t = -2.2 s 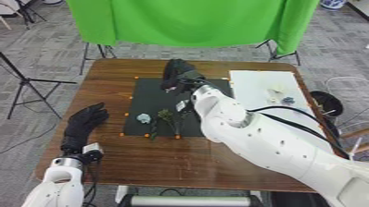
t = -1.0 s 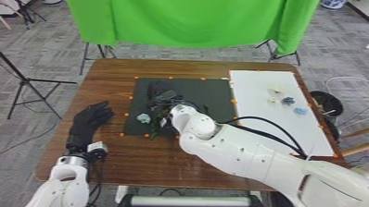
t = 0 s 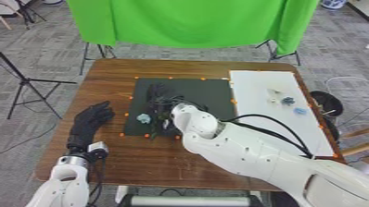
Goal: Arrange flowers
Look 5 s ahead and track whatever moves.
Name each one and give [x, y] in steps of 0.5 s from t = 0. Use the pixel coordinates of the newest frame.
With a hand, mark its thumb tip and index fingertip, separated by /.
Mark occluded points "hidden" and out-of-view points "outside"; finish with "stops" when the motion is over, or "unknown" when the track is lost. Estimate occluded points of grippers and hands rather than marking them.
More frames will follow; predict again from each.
light blue flower head: [300, 111] [300, 111] [300, 111] hidden hidden hidden hidden [150, 107] [156, 113] [164, 117] [170, 113]
right: [155, 108]/[148, 102] [153, 92]/[142, 88] [268, 72]/[247, 63] [294, 84]/[276, 75] [299, 104]/[285, 97] [303, 124]/[295, 120] [264, 108]/[256, 103] [188, 107]/[181, 105] [159, 117]/[152, 115] [165, 119]/[158, 116] [171, 115]/[164, 111]

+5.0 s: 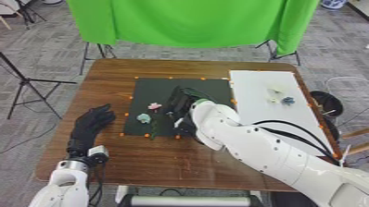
light blue flower head: [170, 113] [170, 110] [170, 108] [170, 106] hidden [170, 103] stops
right: [171, 115]/[164, 111] [172, 112]/[164, 109] [173, 110]/[164, 106] [173, 108]/[165, 105] [175, 107]/[165, 103] [190, 95]/[176, 88] [225, 68]/[204, 59] [267, 88]/[247, 73] [281, 102]/[263, 90] [279, 106]/[266, 99] [277, 110]/[270, 108]

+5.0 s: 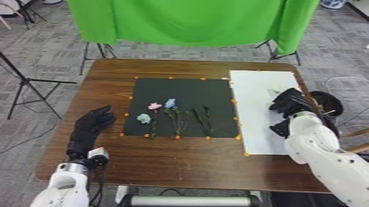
small cream flower head: [271, 104] [259, 99] [208, 95] [190, 99] [183, 106] [181, 109] stops
right: [277, 110]/[270, 108] [265, 107]/[257, 102] [213, 99]/[209, 92] [194, 102]/[191, 95] [186, 109]/[182, 103] [186, 107]/[178, 100] [194, 104]/[183, 97] [231, 103]/[218, 98] [268, 102]/[253, 99] [297, 103]/[281, 101] [292, 106]/[282, 105]

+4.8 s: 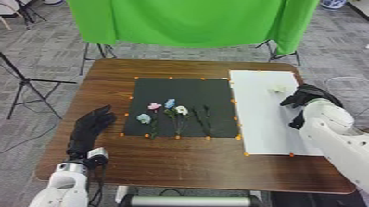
dark blue-gray flower head: hidden hidden hidden [196, 87] [200, 95] [201, 98] [200, 99] [201, 102] stops
right: [293, 106]/[281, 105] [290, 106]/[284, 105] [260, 91]/[250, 86] [212, 91]/[204, 89] [204, 99]/[198, 98] [204, 101]/[198, 99] [204, 102]/[198, 99] [205, 102]/[199, 95] [220, 88]/[211, 80] [257, 76]/[241, 74] [275, 91]/[261, 91]

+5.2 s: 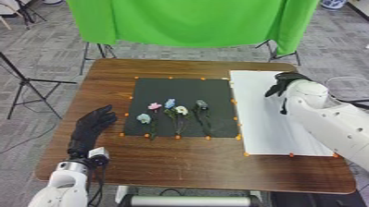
large white flower head: hidden hidden [257, 86] [240, 97] [230, 107] [224, 112] [219, 116] stops
left: [116, 118]/[114, 113] [116, 118]/[114, 113] [116, 118]/[114, 113] [117, 118]/[116, 113] [118, 117]/[117, 112] [119, 117]/[117, 112] [120, 117]/[118, 112] [120, 118]/[118, 113] [114, 118]/[113, 112] [110, 124]/[107, 116] [109, 130]/[105, 121]
right: [278, 95]/[266, 95] [273, 97]/[268, 97] [263, 98]/[253, 92] [245, 108]/[237, 104] [235, 114]/[227, 112] [229, 118]/[220, 117] [228, 115]/[218, 112] [247, 86]/[238, 71] [312, 70]/[258, 72] [346, 74]/[273, 82] [332, 81]/[268, 84]

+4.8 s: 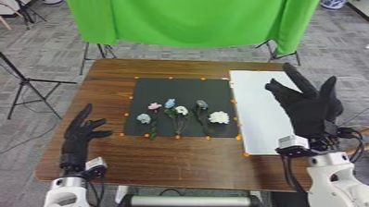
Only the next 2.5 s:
left: [111, 133]/[105, 121] [106, 124]/[105, 121] [108, 126]/[99, 120] [115, 134]/[105, 121] [118, 141]/[117, 121] [101, 129]/[111, 110]
right: [334, 78]/[267, 86] [329, 84]/[269, 82] [314, 89]/[266, 85] [286, 102]/[260, 92] [257, 118]/[251, 104] [256, 122]/[247, 113]

